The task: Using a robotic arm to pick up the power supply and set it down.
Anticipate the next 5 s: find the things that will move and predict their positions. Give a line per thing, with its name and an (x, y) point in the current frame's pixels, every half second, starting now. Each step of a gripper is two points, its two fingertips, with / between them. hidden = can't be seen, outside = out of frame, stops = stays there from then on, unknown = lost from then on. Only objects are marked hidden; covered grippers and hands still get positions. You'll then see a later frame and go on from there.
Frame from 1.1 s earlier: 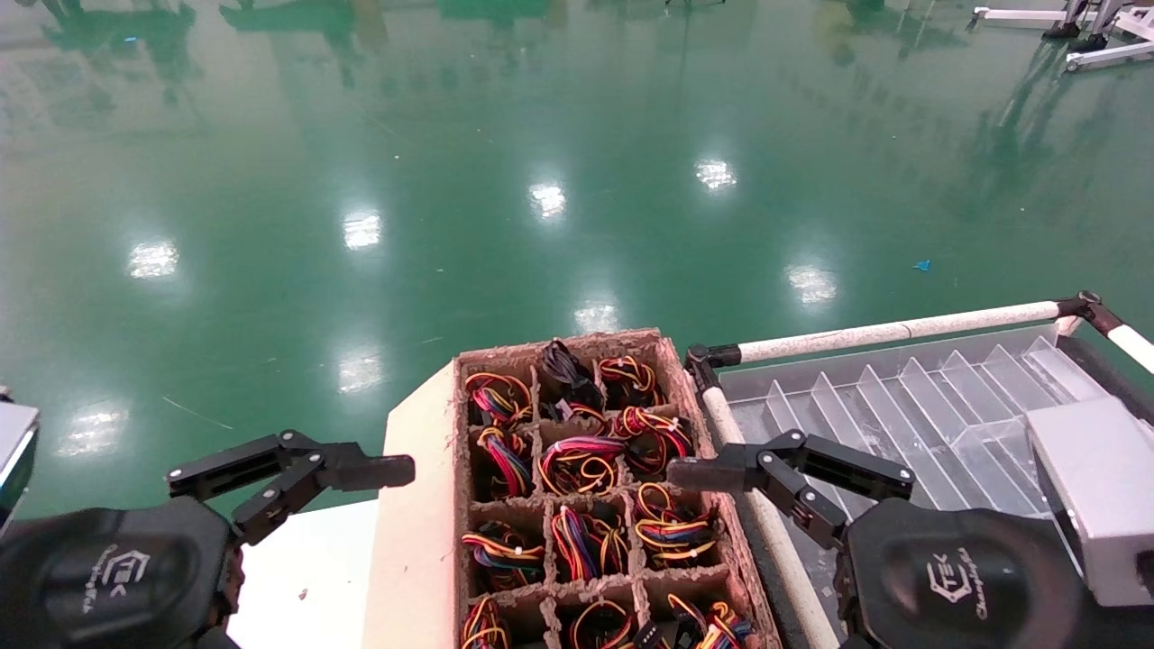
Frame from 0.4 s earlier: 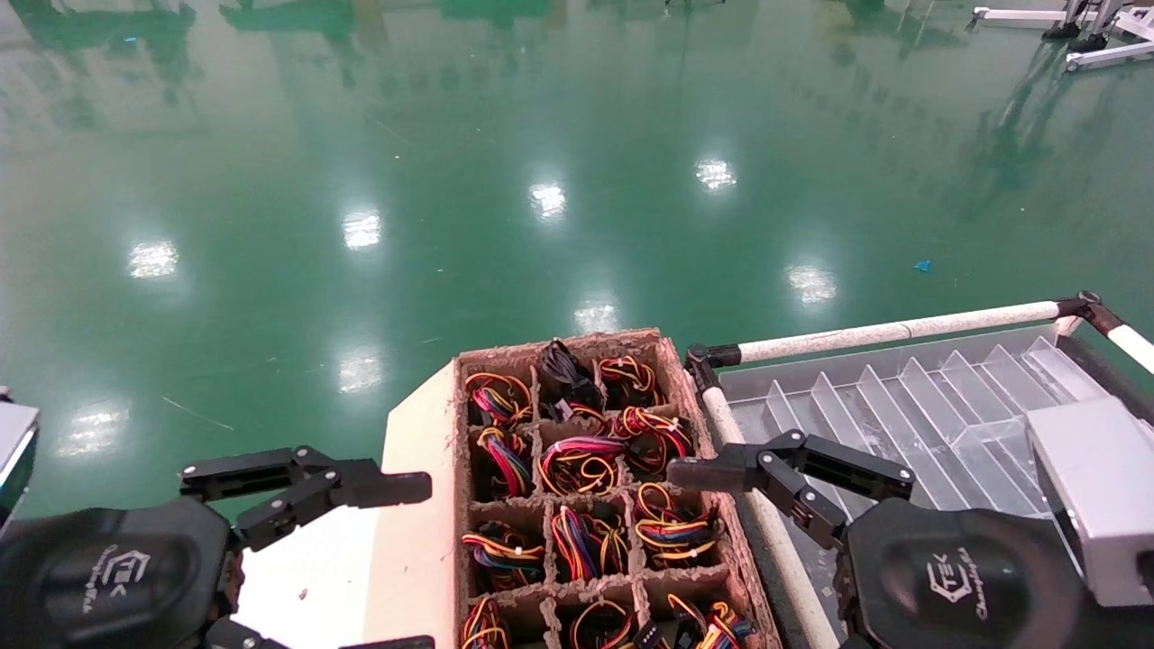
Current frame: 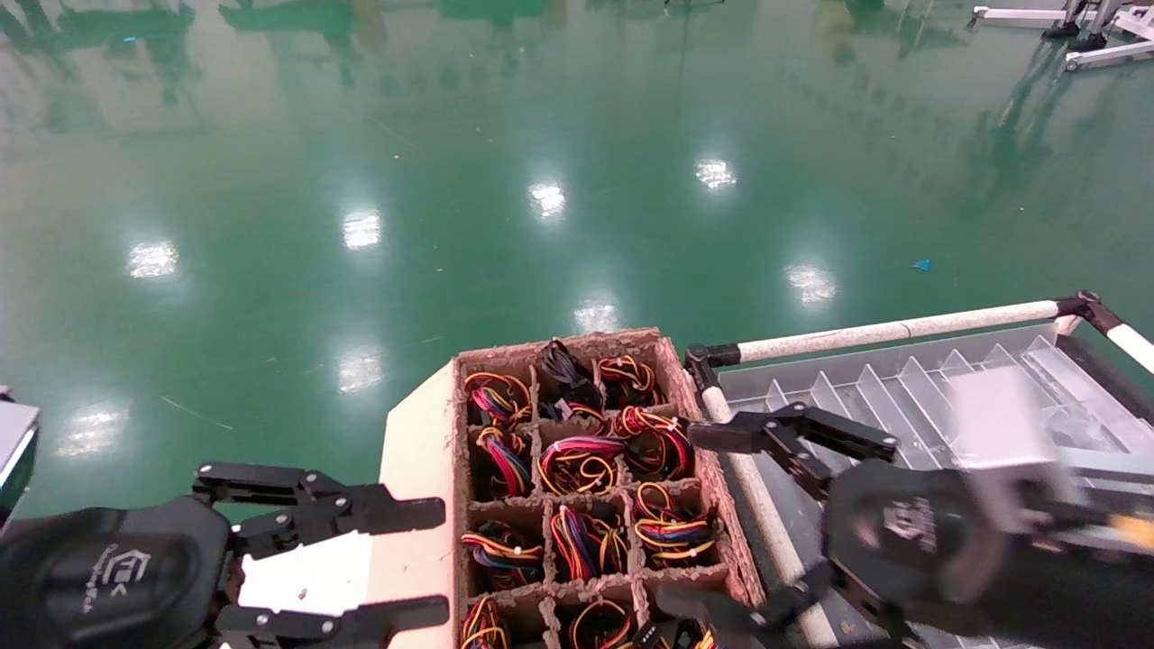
grey power supply with coloured cables: (651, 452) (651, 452) (651, 452) (651, 452) (650, 450) (666, 373) (689, 269) (713, 223) (738, 291) (758, 328) (806, 343)
robot's left gripper: (437, 614)/(437, 503) (446, 572)/(446, 536) (447, 559)/(447, 548) (447, 559)/(447, 548) (446, 575)/(445, 534) (434, 621)/(434, 499) outside/(419, 475) outside/(412, 468) stops
robot's right gripper: (666, 607)/(681, 480) (638, 507)/(662, 422) (643, 463)/(664, 397) (649, 456)/(662, 413) (651, 437)/(656, 422) (647, 314)/(650, 308) (671, 133)/(674, 127) (724, 129)/(726, 122) (749, 220)/(750, 214) (779, 237)/(780, 231) (792, 249)/(792, 243)

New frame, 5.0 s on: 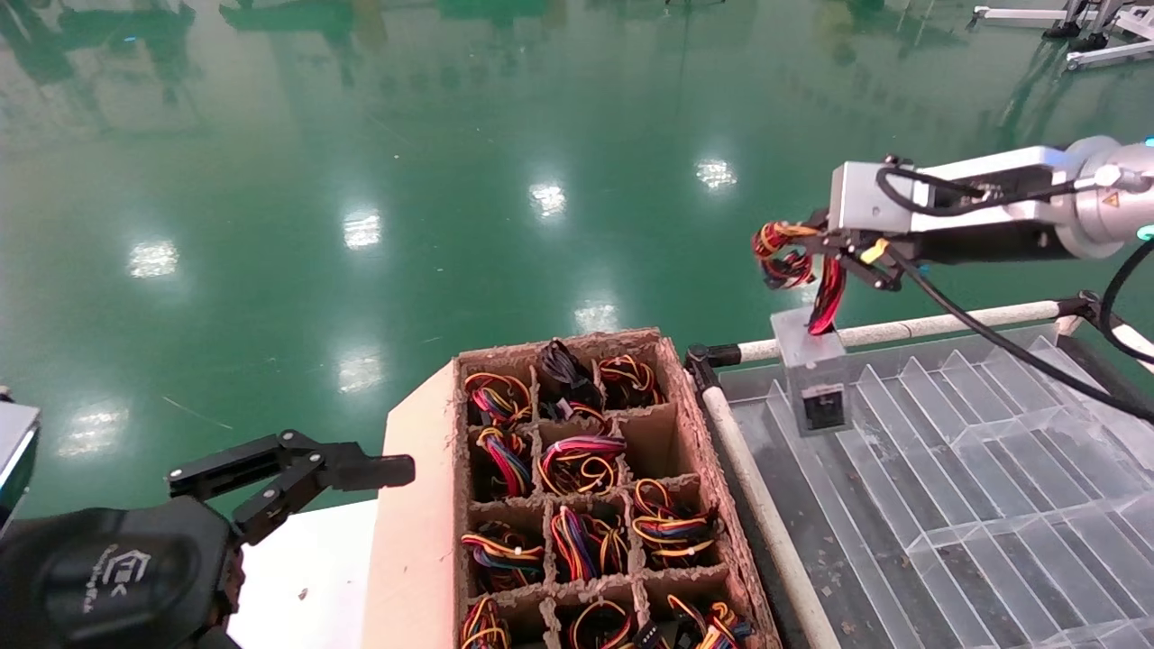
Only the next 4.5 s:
grey power supply with coloured cables: (810, 344) (761, 370) (757, 379) (760, 385) (762, 391) stops
robot's right gripper: (791, 252)/(791, 246) (761, 283)/(761, 277) (760, 299)/(760, 293) (767, 308)/(767, 302) (765, 312)/(767, 297) (753, 333)/(759, 290) (713, 371)/(732, 303) (686, 420)/(711, 337) (673, 517)/(691, 407) outside/(681, 517)

